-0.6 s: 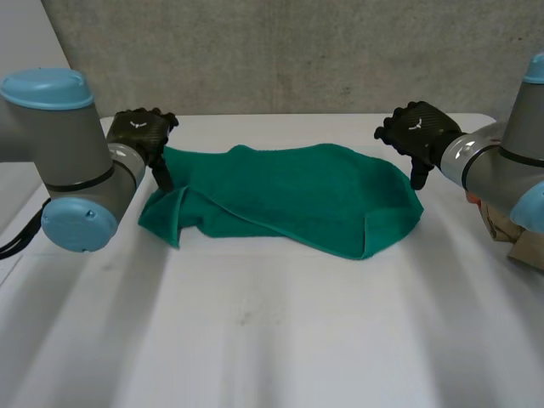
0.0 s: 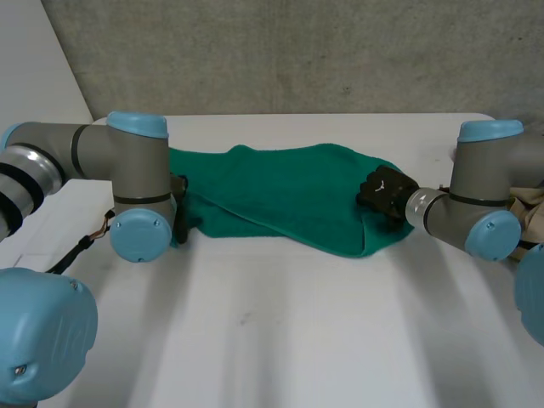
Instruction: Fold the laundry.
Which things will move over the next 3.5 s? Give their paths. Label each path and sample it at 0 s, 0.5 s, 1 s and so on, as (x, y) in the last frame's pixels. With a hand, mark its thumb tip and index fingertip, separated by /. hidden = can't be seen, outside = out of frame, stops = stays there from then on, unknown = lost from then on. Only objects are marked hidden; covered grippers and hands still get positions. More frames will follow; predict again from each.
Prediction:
green towel: (285, 197) (278, 177) (272, 157) (273, 171) (273, 184) (274, 192) (275, 190) (276, 187)
left black-gloved robot hand: (181, 240)/(184, 185) (136, 168)/(144, 127) (90, 97)/(103, 70) (107, 147)/(120, 118) (124, 196)/(138, 167) (144, 231)/(158, 196) (141, 233)/(158, 196) (115, 228)/(134, 198)
right black-gloved robot hand: (392, 228)/(360, 201) (445, 164)/(424, 137) (499, 101)/(489, 73) (469, 144)/(459, 118) (439, 187)/(429, 162) (423, 212)/(411, 188) (428, 214)/(416, 189) (434, 215)/(422, 190)

